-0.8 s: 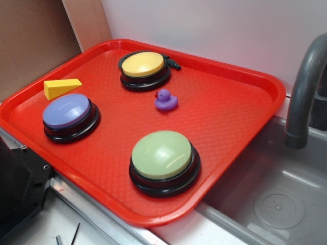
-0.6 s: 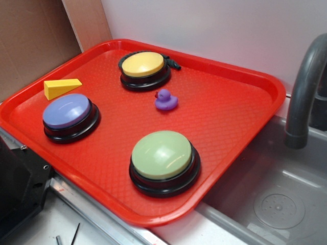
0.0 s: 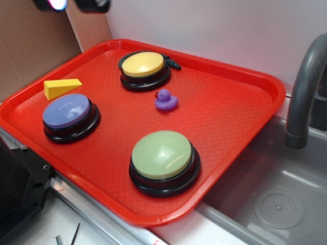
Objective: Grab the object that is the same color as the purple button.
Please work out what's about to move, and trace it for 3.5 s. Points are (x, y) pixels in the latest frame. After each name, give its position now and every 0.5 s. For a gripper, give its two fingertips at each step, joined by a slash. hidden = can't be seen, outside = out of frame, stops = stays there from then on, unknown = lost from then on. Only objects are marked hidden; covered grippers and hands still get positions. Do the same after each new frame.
purple rubber duck: (166, 101) (166, 101) (166, 101) (166, 101) (166, 101) (169, 101) (172, 100) (164, 78)
robot's right gripper: (66, 14)/(100, 16) (116, 51)/(159, 44) (116, 52)/(160, 44) (134, 82)/(175, 80) (144, 99)/(182, 96) (162, 106)/(200, 105) (168, 111)/(200, 110) (158, 95)/(188, 97)

